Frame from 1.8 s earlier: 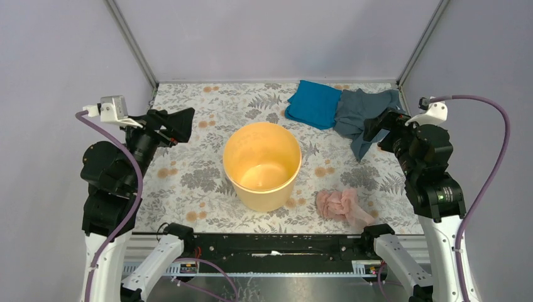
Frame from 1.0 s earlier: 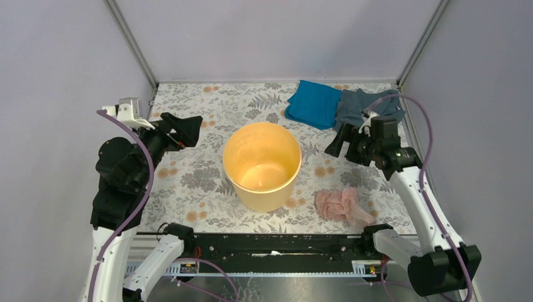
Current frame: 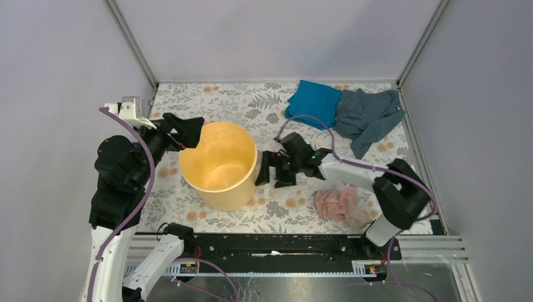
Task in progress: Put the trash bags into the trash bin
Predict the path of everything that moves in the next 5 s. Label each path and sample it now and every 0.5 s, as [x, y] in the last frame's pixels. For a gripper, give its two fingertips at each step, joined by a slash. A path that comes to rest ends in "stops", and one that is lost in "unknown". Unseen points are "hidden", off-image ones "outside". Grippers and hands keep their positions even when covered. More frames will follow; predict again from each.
yellow trash bin: [219, 165] [205, 163] [192, 160] stops
pink plastic trash bag: [342, 207] [341, 207] [340, 207] [322, 195] [287, 183] [273, 181] [276, 182] [288, 180] [303, 177] stops
robot's left gripper: [178, 117]/[203, 116] [181, 112]/[206, 112] [205, 110]/[227, 114] [210, 126]/[230, 134] [218, 135]/[233, 141] [262, 150]/[279, 157] [267, 156]/[287, 164] [276, 175]/[297, 188] [276, 186]/[296, 195] [269, 182]/[290, 189] [272, 181]/[279, 183]
robot's right gripper: [255, 184]/[274, 186] [259, 184]/[278, 177] [331, 191]/[359, 192] [324, 195]/[336, 197] [285, 175]/[294, 168] [301, 184]/[323, 180] [309, 172]/[327, 177] [311, 179]/[312, 179] [333, 170]/[333, 170] [335, 178]/[335, 178] [335, 177]/[335, 177]

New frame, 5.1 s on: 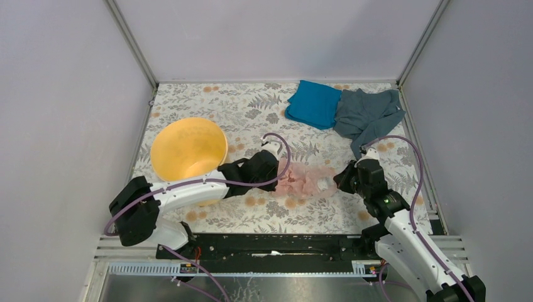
pink plastic trash bag: [304, 179] [308, 155] [316, 161] [326, 174] [329, 177] [332, 179] [335, 182] [336, 177] [332, 173] [321, 169] [309, 166]
robot's left gripper: [276, 182]/[277, 182] [280, 142]/[280, 142] [291, 159]/[291, 159] [294, 176]/[294, 176] [292, 184]/[313, 194] [276, 163]/[291, 167] [292, 177]/[301, 180] [305, 177]/[316, 180] [311, 174]/[311, 174] [268, 136]/[268, 136] [273, 144]/[273, 144]
robot's right gripper: [335, 177]/[335, 177] [339, 156]/[339, 156] [337, 159]/[337, 159] [354, 165]/[354, 165] [362, 165]/[362, 165] [376, 183]/[377, 183] [377, 186]/[377, 186] [369, 176]/[369, 176] [364, 176]/[364, 176] [365, 162]/[366, 163] [347, 161]/[347, 161]

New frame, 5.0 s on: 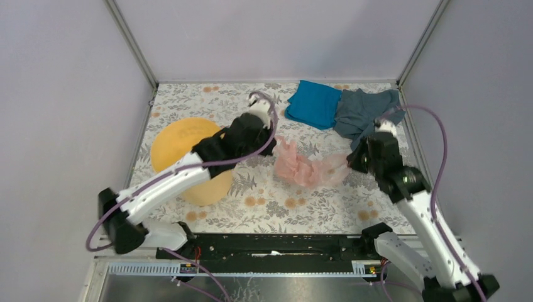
pink plastic trash bag: [308, 166] [306, 146] [304, 126] [299, 153] [303, 98] [300, 127] [300, 141] [275, 149] [265, 147] [271, 140] [277, 137]
robot's left gripper: [275, 139]/[275, 139] [254, 85]/[254, 85] [278, 77]/[278, 77] [250, 143]/[250, 143] [253, 100]/[253, 100] [229, 88]/[229, 88] [260, 124]/[260, 124] [266, 107]/[266, 107] [277, 104]/[277, 104] [280, 100]/[280, 100] [283, 100]/[283, 100]
robot's right gripper: [349, 156]/[349, 156] [370, 105]/[370, 105] [356, 78]/[356, 78] [348, 154]/[348, 154] [363, 124]/[363, 124] [384, 108]/[384, 108] [359, 142]/[359, 142] [342, 139]/[369, 141] [286, 158]/[300, 156] [275, 162]/[294, 159] [274, 145]/[292, 145]

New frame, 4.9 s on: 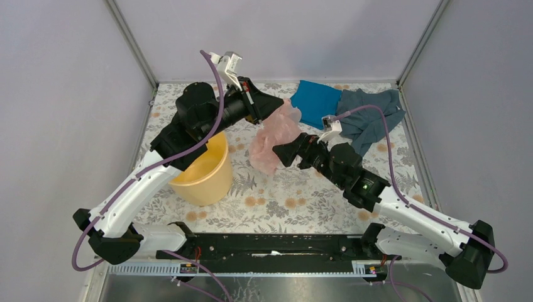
pink plastic trash bag: [277, 137] [283, 142] [293, 141] [294, 144] [296, 147] [297, 149] [298, 150] [293, 146] [284, 136] [271, 146] [271, 159]
robot's left gripper: [282, 99]/[282, 99] [273, 104]/[280, 107] [283, 118]/[305, 131] [293, 124]/[307, 132] [304, 127]/[313, 133] [306, 126]/[315, 133] [312, 133]/[317, 138] [270, 108]/[270, 108] [257, 101]/[257, 101] [290, 115]/[290, 115] [301, 136]/[301, 136]
robot's right gripper: [274, 147]/[292, 146] [290, 143]/[290, 143] [297, 141]/[297, 141] [297, 145]/[297, 145] [301, 147]/[301, 147] [301, 149]/[301, 149] [301, 149]/[301, 149] [307, 157]/[307, 157] [296, 141]/[296, 141] [300, 145]/[322, 146] [318, 129]/[336, 139]

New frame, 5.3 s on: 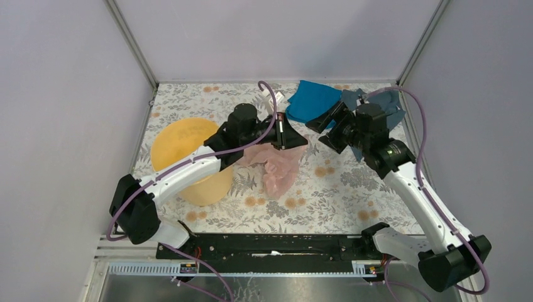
pink plastic trash bag: [275, 164] [280, 169] [292, 166] [309, 164] [312, 164] [312, 164] [312, 164] [307, 153] [301, 137] [302, 95] [312, 64]
robot's left gripper: [308, 141]/[308, 141] [316, 149]/[316, 149] [303, 147]/[316, 153] [266, 122]/[282, 123] [271, 131]/[283, 133] [273, 142]/[283, 144] [274, 143]/[274, 143] [275, 83]/[275, 83] [235, 61]/[235, 61] [261, 42]/[261, 42] [277, 91]/[277, 91]
robot's right gripper: [307, 124]/[320, 137] [304, 135]/[311, 148] [327, 141]/[327, 141] [348, 153]/[348, 153] [347, 155]/[347, 155] [345, 156]/[345, 156] [345, 160]/[345, 160] [333, 95]/[333, 95] [341, 83]/[341, 83] [352, 44]/[352, 44] [328, 119]/[328, 119]

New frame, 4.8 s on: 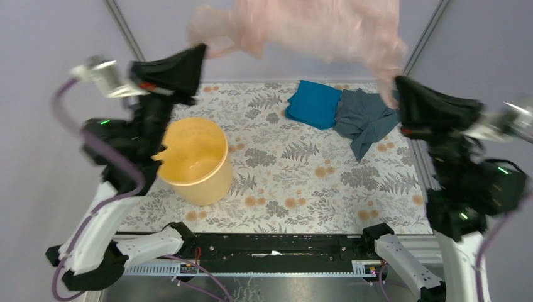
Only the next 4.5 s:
pink plastic trash bag: [312, 28] [310, 141] [331, 93] [323, 96] [321, 75] [323, 104] [323, 106] [309, 143] [305, 158] [307, 155]
robot's left gripper: [217, 44]/[217, 44] [274, 126]/[274, 126] [245, 60]/[245, 60] [280, 94]/[280, 94] [262, 97]/[262, 97] [234, 74]/[234, 74] [243, 125]/[243, 125] [265, 118]/[265, 118] [301, 129]/[301, 129] [304, 123]/[304, 123]
robot's right gripper: [389, 70]/[389, 70] [340, 126]/[340, 126] [369, 97]/[369, 97] [362, 92]/[362, 92] [346, 128]/[346, 128] [394, 90]/[394, 90] [351, 137]/[351, 137] [343, 133]/[343, 133] [311, 128]/[311, 128] [298, 136]/[307, 133]

